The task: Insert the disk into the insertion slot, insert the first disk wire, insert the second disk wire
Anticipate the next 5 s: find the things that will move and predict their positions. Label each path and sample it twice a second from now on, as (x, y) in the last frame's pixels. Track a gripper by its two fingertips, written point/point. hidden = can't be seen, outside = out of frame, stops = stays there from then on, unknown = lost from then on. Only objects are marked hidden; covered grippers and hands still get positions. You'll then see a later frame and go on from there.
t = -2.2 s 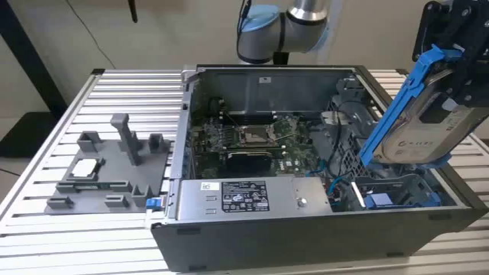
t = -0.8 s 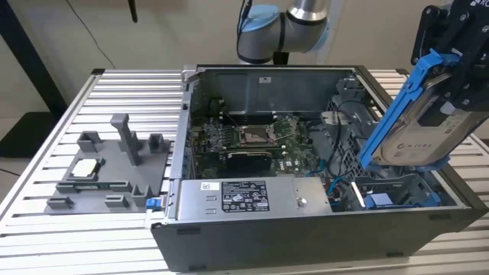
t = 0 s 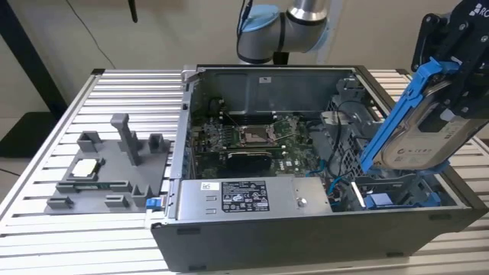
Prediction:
hard drive in blue caddy: (426, 126) (425, 133) (424, 137) (422, 141) (419, 145) (417, 148) (415, 150) (413, 152) (411, 155) (410, 156) (408, 158)
gripper: (417, 117)/(429, 130) (417, 121)/(429, 134) (417, 125)/(429, 138) (415, 130)/(426, 143) (413, 134)/(424, 147) (411, 138)/(422, 151) (410, 140)/(421, 153) (409, 141)/(419, 155) (407, 143)/(417, 155) (405, 144)/(415, 156) (403, 146)/(413, 159)

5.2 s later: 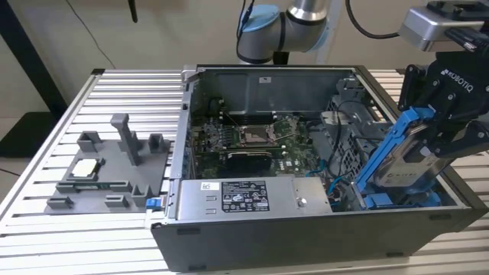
hard drive in blue caddy: (407, 159) (405, 162) (403, 166) (402, 169) (400, 176) (399, 176) (399, 175) (398, 174) (397, 173) (385, 195) (380, 205)
gripper: (403, 147)/(413, 160) (401, 151)/(410, 163) (398, 155)/(407, 168) (396, 158)/(404, 171) (395, 156)/(406, 172) (395, 153)/(406, 170) (391, 146)/(404, 168) (391, 147)/(403, 167) (393, 151)/(401, 164) (393, 150)/(401, 165) (394, 145)/(404, 163)

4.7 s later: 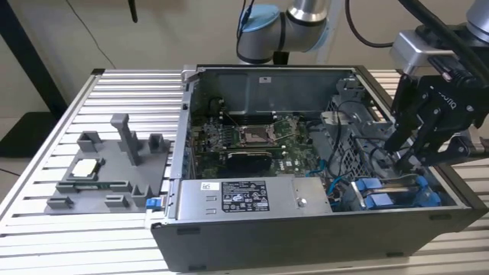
gripper: (393, 148)/(403, 165) (393, 142)/(403, 161) (392, 136)/(401, 155) (392, 135)/(401, 154) (389, 135)/(398, 153) (390, 140)/(395, 150) (394, 147)/(397, 152) (400, 152)/(403, 157) (401, 157)/(404, 162) (399, 159)/(402, 164) (400, 162)/(403, 167)

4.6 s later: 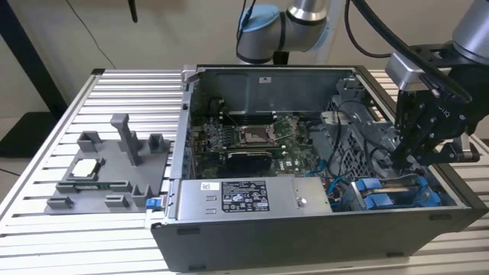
gripper: (399, 159)/(402, 164) (400, 162)/(403, 167) (401, 166)/(404, 170) (403, 169)/(406, 174) (403, 171)/(407, 176) (404, 172)/(407, 177) stops

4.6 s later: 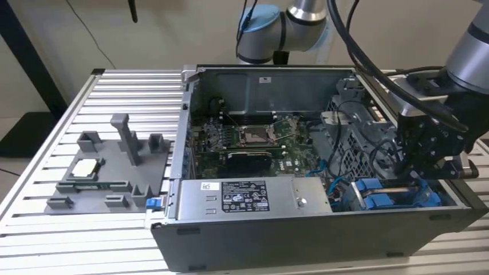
gripper: (403, 174)/(406, 179) (402, 175)/(405, 180) (403, 171)/(409, 179) (408, 164)/(414, 173) (409, 159)/(416, 168) (410, 156)/(416, 164) (416, 153)/(422, 162) (421, 152)/(428, 161) stops

